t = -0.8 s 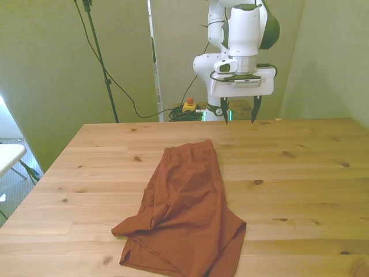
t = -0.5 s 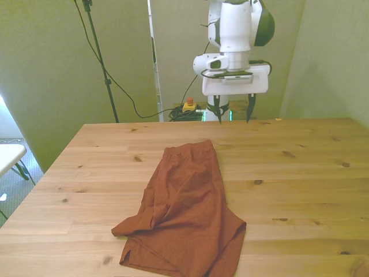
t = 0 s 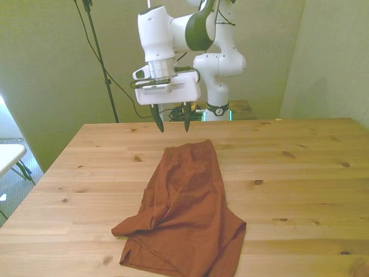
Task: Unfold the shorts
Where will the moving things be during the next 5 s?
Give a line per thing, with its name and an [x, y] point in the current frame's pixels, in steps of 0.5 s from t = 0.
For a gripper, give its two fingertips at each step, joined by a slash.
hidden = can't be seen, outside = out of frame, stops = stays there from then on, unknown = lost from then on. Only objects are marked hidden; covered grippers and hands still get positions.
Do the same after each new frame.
rust-brown shorts: [185, 214] [185, 214] [185, 214] [186, 214] [187, 214] [187, 213] [189, 212] [196, 210] [201, 209] stops
gripper: [164, 129]/[186, 129] [158, 145]/[178, 143] [165, 151]/[185, 146] [169, 153]/[188, 146] [171, 152]/[183, 148] [175, 149]/[179, 148] [196, 136]/[196, 136] [254, 126]/[254, 126] [256, 131]/[262, 127] [184, 142]/[204, 136] [143, 167]/[168, 171]

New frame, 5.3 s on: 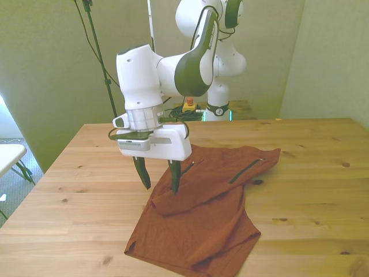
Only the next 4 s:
rust-brown shorts: [202, 208] [202, 208] [202, 208] [203, 208] [204, 209] [213, 211] [226, 215] stops
gripper: [150, 184]/[174, 189] [154, 198]/[178, 203] [159, 202]/[174, 205] [165, 202]/[169, 203] [210, 199]/[210, 199] [295, 213]/[295, 213] [336, 220]/[343, 219] [238, 186]/[259, 188] [217, 131]/[252, 129]

